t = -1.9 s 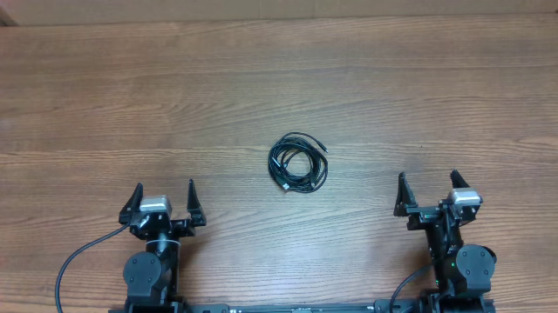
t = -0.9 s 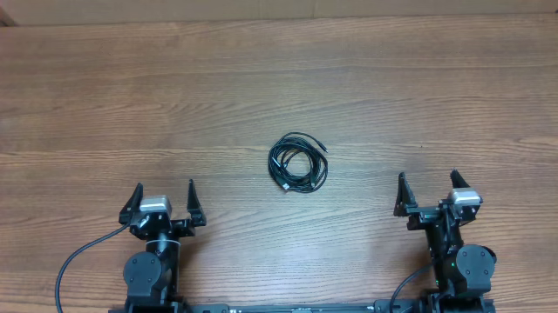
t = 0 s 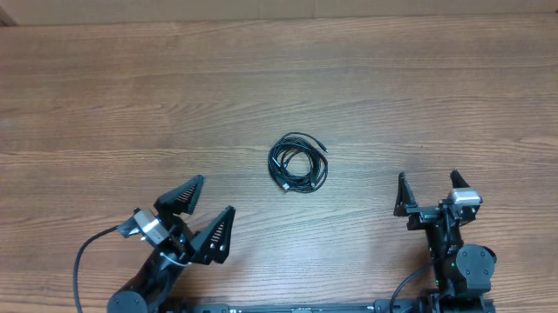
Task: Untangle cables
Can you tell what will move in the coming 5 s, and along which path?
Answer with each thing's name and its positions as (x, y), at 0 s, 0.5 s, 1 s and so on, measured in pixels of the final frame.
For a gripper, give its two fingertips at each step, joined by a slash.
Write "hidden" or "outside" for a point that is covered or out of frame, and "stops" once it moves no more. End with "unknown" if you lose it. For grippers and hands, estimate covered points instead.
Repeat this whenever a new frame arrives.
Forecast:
robot's left gripper: (204, 178)/(233, 207) (187, 166)/(232, 190) (223, 171)/(267, 177) (238, 170)/(284, 168) (274, 184)/(306, 177) (276, 184)/(305, 171) (274, 181)/(298, 167) (279, 187)/(302, 174) (282, 183)/(297, 174) (279, 186)/(298, 175) (287, 182)/(288, 181)

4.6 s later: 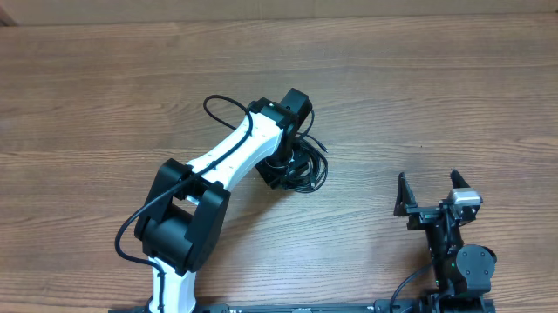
short black cable: (298, 161) (300, 163) (300, 164) (299, 164) (306, 168) (288, 156) (271, 130) (287, 127) (300, 127) (332, 148) (342, 150)
kinked black USB cable: (298, 165) (299, 168) (299, 168) (299, 169) (305, 172) (290, 161) (275, 136) (285, 142) (295, 146) (311, 172) (316, 174)
black cable with silver USB plug: (296, 166) (298, 169) (298, 169) (298, 170) (304, 173) (293, 169) (274, 149) (280, 151) (286, 155) (292, 177) (294, 182)
robot's left gripper: (281, 185)/(296, 175) (287, 182)/(288, 181) (266, 181)/(294, 166) (272, 194)/(291, 182) (282, 189)/(282, 189) (269, 144)/(269, 144) (264, 112)/(264, 112) (290, 104)/(290, 104) (305, 99)/(306, 99) (330, 135)/(330, 135) (341, 141)/(341, 141)
robot's right gripper: (402, 177)/(450, 173) (402, 177)/(450, 173) (402, 177)/(450, 173) (402, 177)/(450, 173) (402, 177)/(450, 173) (402, 177)/(450, 173) (402, 177)/(450, 173) (383, 189)/(412, 170) (382, 191)/(414, 171) (366, 170)/(391, 155) (364, 155)/(378, 151)

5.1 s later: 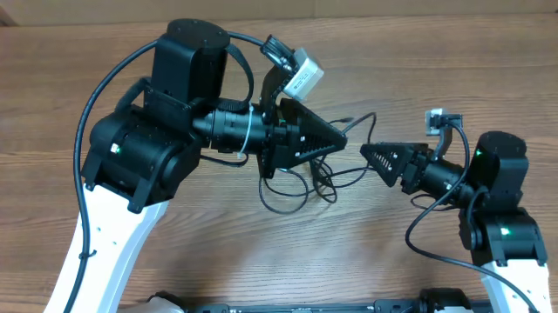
short black cable: (344, 150) (357, 145) (371, 126) (384, 106) (397, 87) (427, 89) (457, 92) (487, 94) stops
kinked black USB cable: (317, 174) (310, 195) (324, 194) (339, 192) (353, 191) stops
black cable with silver USB plug: (295, 183) (300, 203) (306, 209) (312, 214) (318, 220) stops
robot's left gripper: (346, 142)/(346, 142) (345, 144)/(345, 144) (298, 117)/(326, 124) (277, 121)/(322, 128) (271, 128)/(316, 134) (265, 126)/(312, 132) (259, 123)/(306, 128) (265, 124)/(311, 126) (263, 129)/(309, 132) (259, 134)/(309, 136) (252, 136)/(302, 138)
robot's right gripper: (363, 153)/(377, 150) (368, 140)/(368, 140) (421, 68)/(421, 68) (446, 21)/(446, 21) (462, 8)/(462, 8) outside outside outside (540, 60)/(556, 97) (453, 78)/(474, 108) (437, 96)/(465, 120)

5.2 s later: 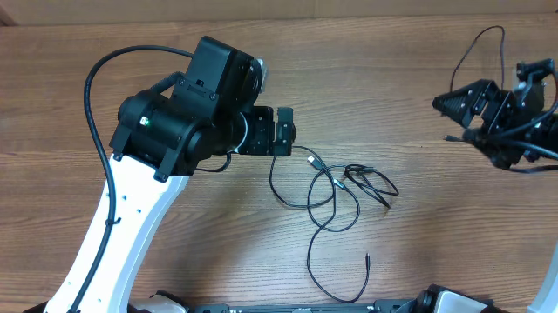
short black cable: (484, 92) (484, 92) (484, 92) (484, 92) (484, 92) (484, 92) (484, 92) (484, 92) (484, 92) (483, 92) (493, 84)
robot's right gripper: (433, 113)/(461, 139) (429, 125)/(456, 153) (441, 91)/(470, 111) (451, 65)/(483, 79) (458, 68)/(494, 85) (483, 39)/(518, 68) (514, 15)/(556, 41) (490, 45)/(540, 47) (496, 75)/(538, 81) (486, 81)/(505, 84) (501, 73)/(501, 73)

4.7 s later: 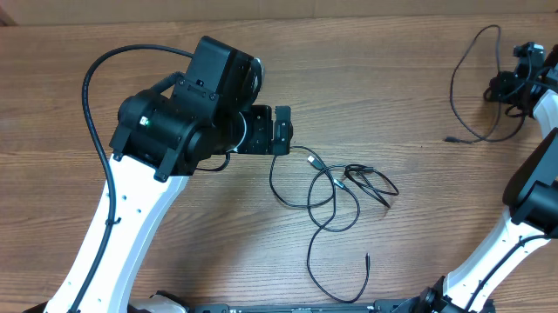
short black cable: (482, 92) (500, 78) (455, 29) (439, 17) (452, 38) (468, 63) (468, 64) (468, 64) (466, 63) (462, 59) (462, 60)
robot's right gripper: (494, 83)/(496, 83) (523, 32)/(523, 32) outside outside outside (486, 25)/(525, 44) (490, 52)/(525, 74) (524, 73)/(550, 102) (511, 86)/(517, 93) (509, 14)/(517, 24) (487, 45)/(506, 74)

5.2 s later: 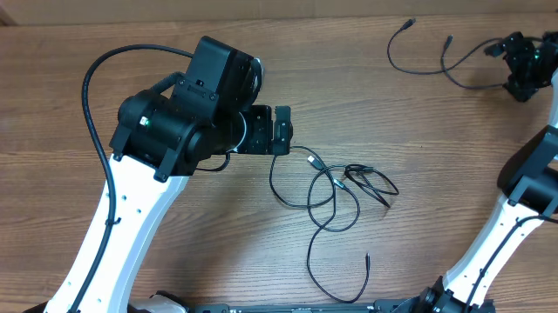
kinked black USB cable: (353, 191) (353, 191) (353, 191) (353, 191) (353, 191) (353, 191) (353, 192) (352, 194) (349, 185) (351, 138) (352, 100)
robot's right gripper: (487, 53)/(506, 84) (515, 43)/(541, 83) (459, 69)/(499, 98) (371, 145)/(416, 155) (361, 184)/(395, 190) (355, 192)/(380, 196) (332, 196)/(354, 194) (347, 199)/(362, 197) (347, 172)/(347, 172) (350, 94)/(350, 94) (388, 55)/(388, 55)

